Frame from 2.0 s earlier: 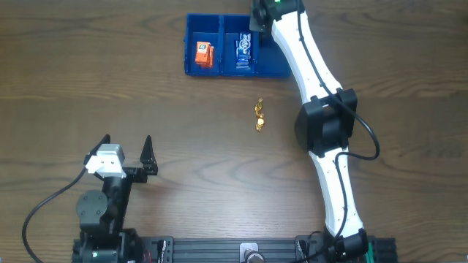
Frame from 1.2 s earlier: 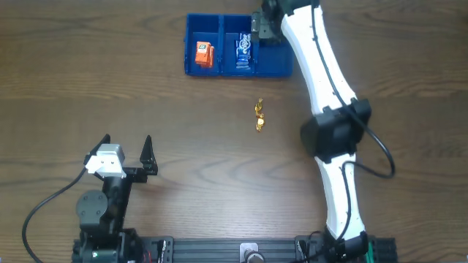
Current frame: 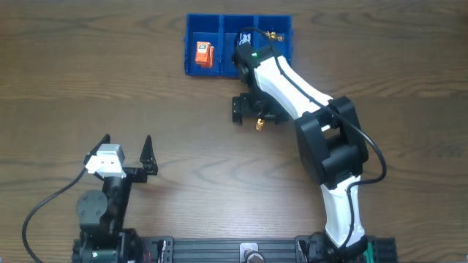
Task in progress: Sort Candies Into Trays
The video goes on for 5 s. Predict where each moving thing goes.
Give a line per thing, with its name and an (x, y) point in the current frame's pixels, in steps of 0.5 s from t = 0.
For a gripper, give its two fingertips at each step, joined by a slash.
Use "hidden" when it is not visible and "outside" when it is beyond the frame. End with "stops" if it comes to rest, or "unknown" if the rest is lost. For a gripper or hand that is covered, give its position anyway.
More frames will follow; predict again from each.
gold wrapped candy: (260, 122) (260, 122) (262, 123) (265, 124) hidden hidden (265, 51) hidden hidden hidden hidden
robot's right gripper: (244, 123)/(276, 123) (249, 122)/(279, 124) (256, 122)/(271, 123) (261, 123)/(266, 123) (282, 61)/(288, 62) (278, 26)/(283, 27) (264, 33)/(292, 34) (259, 34)/(296, 34) (241, 97)/(276, 95) (241, 105)/(273, 104) (245, 106)/(273, 107)

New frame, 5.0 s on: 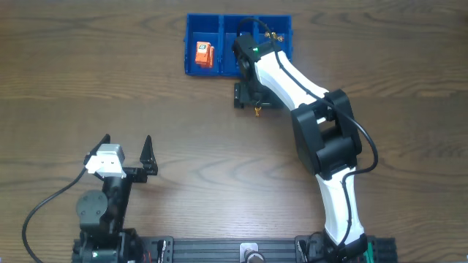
gold wrapped candy: (258, 107) hidden hidden hidden hidden hidden (273, 50) stops
robot's right gripper: (245, 106)/(273, 107) (257, 107)/(261, 107) (265, 75)/(270, 76) (281, 15)/(286, 16) (275, 30)/(279, 30) (271, 33)/(282, 34) (261, 37)/(294, 37) (296, 5)/(341, 7) (336, 89)/(383, 96) (337, 127)/(377, 135) (332, 124)/(374, 125)

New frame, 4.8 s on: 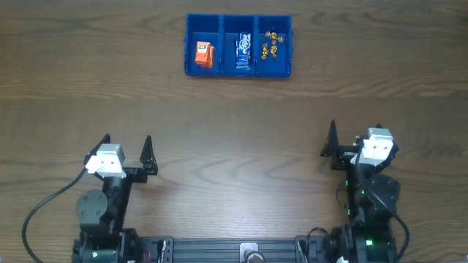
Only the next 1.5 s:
robot's right gripper: (334, 121)/(376, 124) (330, 131)/(372, 133) stops

